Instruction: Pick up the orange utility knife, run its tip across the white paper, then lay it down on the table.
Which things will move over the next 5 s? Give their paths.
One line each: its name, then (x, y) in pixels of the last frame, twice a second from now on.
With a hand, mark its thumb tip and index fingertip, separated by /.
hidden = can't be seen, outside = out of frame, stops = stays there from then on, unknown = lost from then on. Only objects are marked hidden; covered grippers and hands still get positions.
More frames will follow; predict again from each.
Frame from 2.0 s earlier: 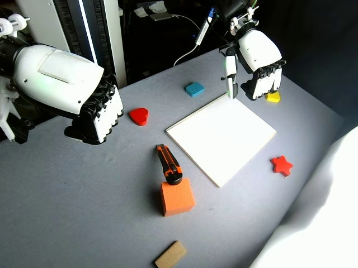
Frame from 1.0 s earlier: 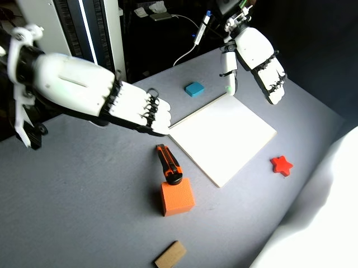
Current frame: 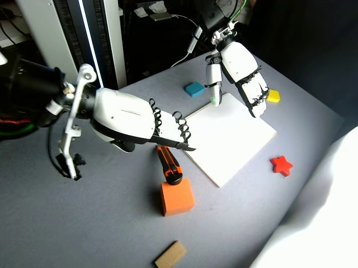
orange and black utility knife: (169, 165) (169, 165) (169, 165) (169, 165) (169, 165) hidden hidden (175, 156) (201, 144) (215, 135) (222, 125)
orange foam cube: (177, 197) (177, 197) (177, 197) (177, 197) (177, 197) (176, 197) (156, 205) stops
left robot hand: (133, 150) (141, 158) (150, 164) (157, 170) (163, 175) (170, 168) (163, 171) (174, 166) (196, 156) (210, 147) (218, 137)
right robot hand: (216, 106)/(256, 117) (216, 106)/(255, 116) (216, 106)/(255, 116) (216, 106)/(255, 116) (215, 106)/(255, 117) (217, 106)/(256, 116) (218, 106)/(258, 117) (223, 108)/(262, 118) (239, 112)/(279, 119) (252, 114)/(293, 119) (253, 114)/(293, 119)

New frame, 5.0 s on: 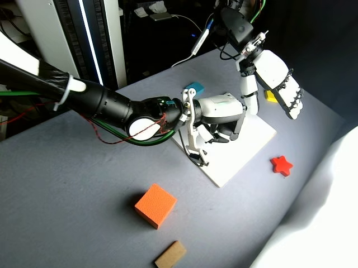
orange and black utility knife: (222, 125) (222, 125) (217, 130) (211, 135) (203, 147) (202, 145) (193, 141) (160, 147) (147, 155) (152, 158) (152, 159)
left robot hand: (218, 137) (219, 137) (215, 143) (211, 149) (202, 162) (198, 160) (187, 153) (155, 157) (140, 162) (139, 161) (135, 159)
right robot hand: (253, 114)/(293, 119) (253, 114)/(294, 119) (254, 115)/(294, 119) (255, 115)/(295, 120) (253, 116)/(293, 120) (243, 118)/(283, 125) (222, 118)/(261, 132) (200, 114)/(238, 134) (204, 115)/(242, 133) (205, 115)/(243, 133) (204, 114)/(236, 132)

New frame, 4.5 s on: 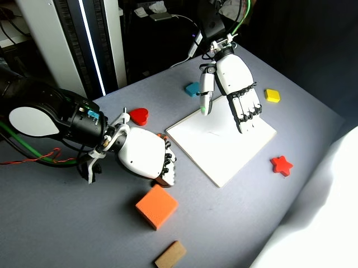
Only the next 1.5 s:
left robot hand: (139, 161) (135, 159) (130, 156) (111, 151)
right robot hand: (205, 115)/(243, 133) (204, 114)/(236, 132) (202, 113)/(229, 131) (201, 110)/(214, 113)

